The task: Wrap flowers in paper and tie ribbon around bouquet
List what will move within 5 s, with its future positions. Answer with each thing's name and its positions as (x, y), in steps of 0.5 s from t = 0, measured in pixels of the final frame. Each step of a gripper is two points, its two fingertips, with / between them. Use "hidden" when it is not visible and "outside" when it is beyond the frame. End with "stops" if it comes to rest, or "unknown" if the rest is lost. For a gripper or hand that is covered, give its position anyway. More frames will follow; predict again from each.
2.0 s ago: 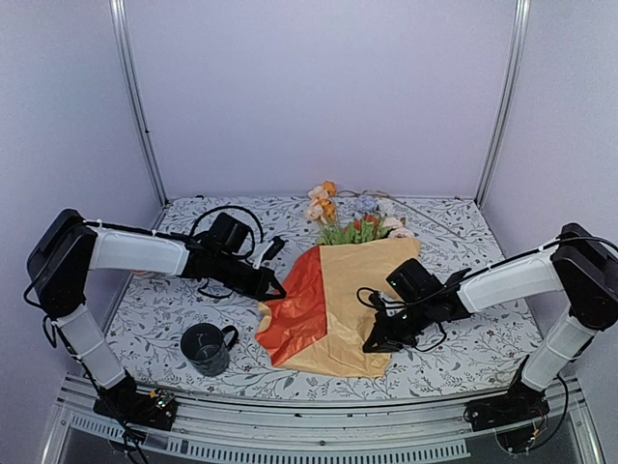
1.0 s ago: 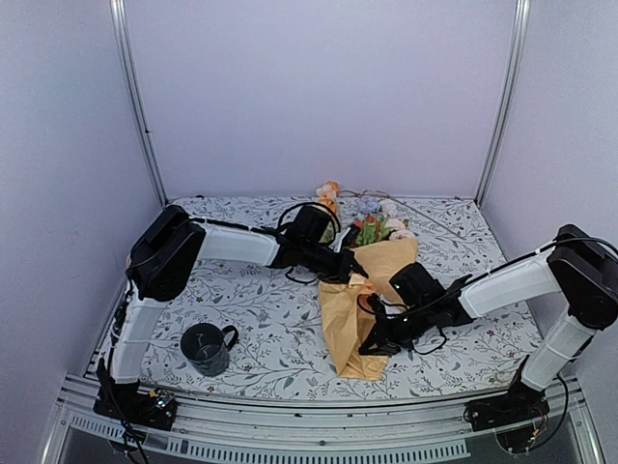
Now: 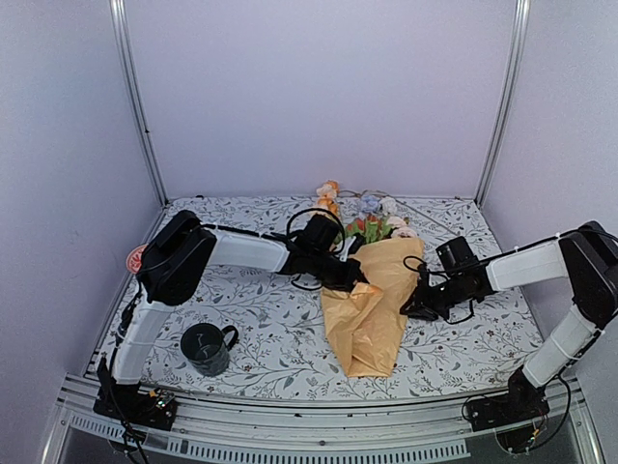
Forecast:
orange wrapping paper: (370, 303) (373, 303) (370, 302) (370, 302) (371, 302) (374, 300) (378, 298) (381, 297) (383, 300) (382, 303) (378, 304)
robot's left gripper: (368, 287)/(369, 287) (402, 265)/(403, 265) (389, 291)/(389, 291) (390, 288)/(390, 288) (388, 286)/(391, 286) (373, 251)/(383, 262) (385, 323)/(390, 339) (392, 333)/(395, 353) (393, 343)/(395, 362) (392, 346)/(394, 365) (367, 372)/(367, 389)
robot's right gripper: (401, 312)/(405, 314) (389, 310)/(390, 310) (390, 302)/(396, 305) (388, 278)/(409, 282) (399, 305)/(400, 305) (407, 306)/(407, 306) (413, 294)/(413, 294) (420, 296)/(424, 297) (432, 270)/(447, 276) (386, 312)/(397, 314) (382, 306)/(392, 309)

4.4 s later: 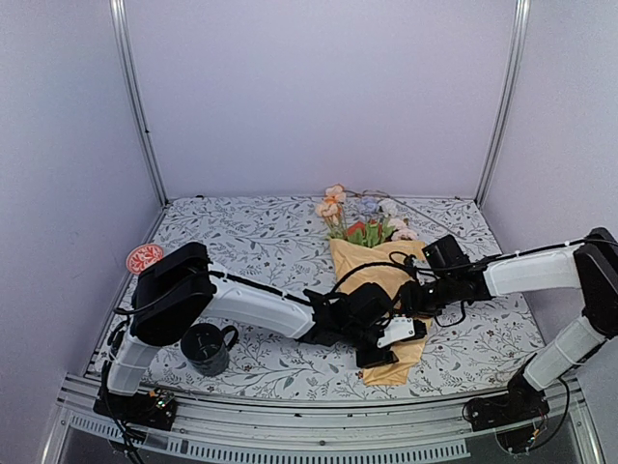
thin tan ribbon: (406, 205) (406, 205) (406, 205) (406, 205) (406, 205) (406, 205) (406, 205) (406, 205) (409, 206) (438, 195) (506, 145)
robot's left gripper: (393, 344)/(395, 364) (371, 365)/(371, 384) (383, 358)/(383, 359) (366, 384)/(366, 385) (396, 342)/(396, 343) (391, 351)/(391, 352) stops
robot's right gripper: (389, 308)/(400, 310) (382, 306)/(392, 309) (382, 306)/(392, 309) (382, 306)/(393, 309) (382, 307)/(393, 310) (427, 216)/(438, 221) (437, 216)/(457, 221) (435, 227)/(447, 227) (437, 244)/(437, 244) (475, 169)/(475, 169) (616, 15)/(616, 15)

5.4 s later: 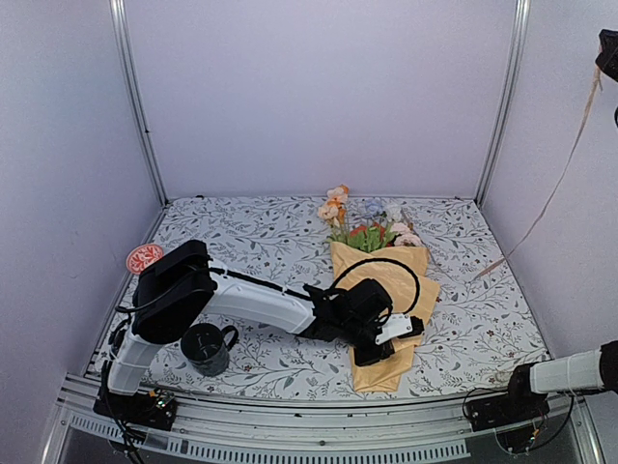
orange wrapping paper: (382, 307) (382, 307) (382, 307) (381, 306) (381, 306) (380, 300) (378, 294) (377, 288) (377, 288) (378, 285) (380, 278)
bunch of artificial flowers: (369, 235) (369, 235) (369, 235) (368, 234) (368, 234) (367, 230) (366, 227) (365, 223) (366, 222) stops
thin tan ribbon: (541, 215) (456, 269) (443, 290) (434, 310) (434, 310) (437, 309) (440, 308) (443, 307) (442, 307) (437, 312) (412, 328)
robot's left gripper: (389, 352)/(389, 353) (389, 352)/(389, 353) (389, 352)/(389, 353) (388, 351)/(388, 352) (388, 351)/(388, 352) (388, 351)/(388, 351) (397, 332)/(403, 358) (418, 329)/(428, 353) (414, 340)/(419, 349) (398, 366)/(398, 367) (329, 374)/(329, 375)
robot's right gripper: (598, 34)/(599, 34) (461, 256)/(461, 256) (426, 341)/(428, 342) (425, 292)/(445, 302) (415, 286)/(431, 298) (403, 289)/(409, 297) (406, 297)/(406, 297) (401, 274)/(401, 274) (401, 274)/(401, 274) (403, 268)/(403, 268) (402, 253)/(402, 253)

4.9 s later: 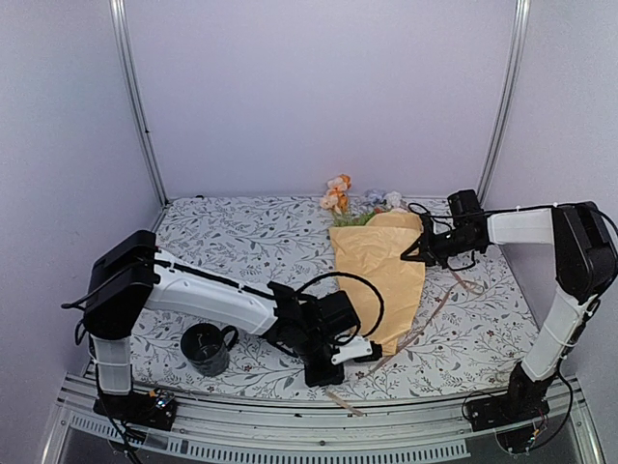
orange wrapping paper: (380, 277) (380, 278) (375, 284) (369, 290) (367, 292) (368, 292) stops
thin tan ribbon: (420, 331) (377, 314) (362, 301) (348, 287) (380, 291) (390, 292) (393, 293) (395, 294) (390, 301) stops
robot's left gripper: (338, 381)/(338, 382) (301, 322)/(301, 322) (274, 235)/(274, 235) (290, 228)/(290, 228) (375, 273)/(375, 273) (380, 296)/(381, 296) stops
robot's right gripper: (402, 257)/(402, 257) (406, 255)/(406, 255) (407, 292)/(407, 292) (399, 279)/(399, 279) (394, 279)/(396, 281) (421, 252)/(434, 256) (427, 283)/(440, 286) (433, 303)/(433, 303) (403, 313)/(404, 313) (393, 323)/(405, 323) (410, 297)/(420, 299)

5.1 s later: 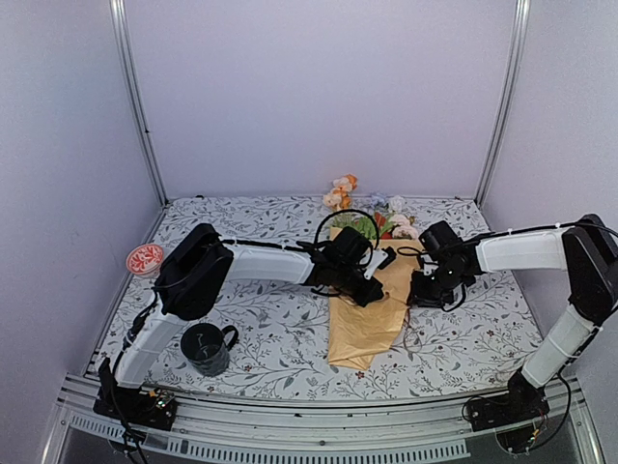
orange wrapping paper: (372, 294) (371, 295) (372, 295) (372, 295) (371, 295) (369, 294) (370, 294) (370, 294) (360, 296) (348, 298) (346, 299)
thin tan ribbon: (394, 300) (394, 300) (394, 300) (394, 300) (393, 303) (393, 304) (411, 301) (406, 291) (375, 287) (359, 295) (355, 296)
robot's left gripper: (379, 296)/(380, 297) (379, 296)/(379, 297) (379, 296)/(379, 297) (379, 296)/(379, 297) (379, 296)/(379, 297) (378, 296)/(379, 296) (378, 296)/(378, 296) (378, 296)/(378, 296) (365, 302)/(365, 303) (359, 290)/(359, 291) (381, 276)/(382, 277)
robot's right gripper: (407, 303)/(417, 304) (395, 301)/(406, 302) (418, 285)/(425, 287) (411, 318)/(420, 320) (403, 309)/(412, 310) (403, 301)/(403, 301) (467, 284)/(467, 284) (418, 214)/(418, 214) (370, 256)/(370, 256) (366, 276)/(366, 276) (364, 283)/(364, 283)

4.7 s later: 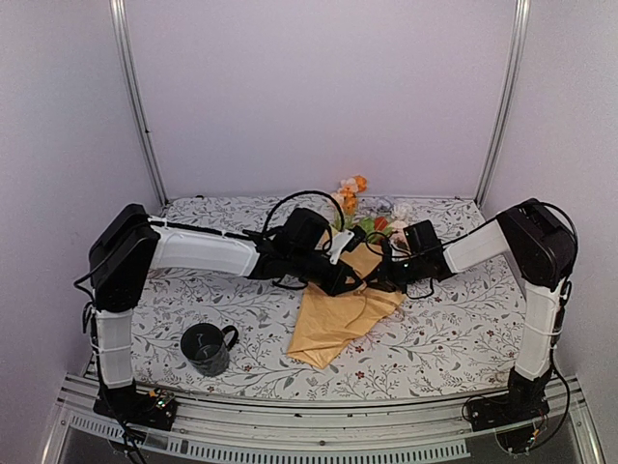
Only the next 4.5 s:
robot's left gripper: (362, 286)/(362, 286) (395, 272)/(395, 272) (371, 265)/(371, 265) (361, 271)/(361, 271) (358, 272)/(358, 273) (358, 272)/(358, 273) (354, 269)/(354, 269) (350, 258)/(351, 258) (326, 238)/(345, 254) (337, 248)/(348, 256)

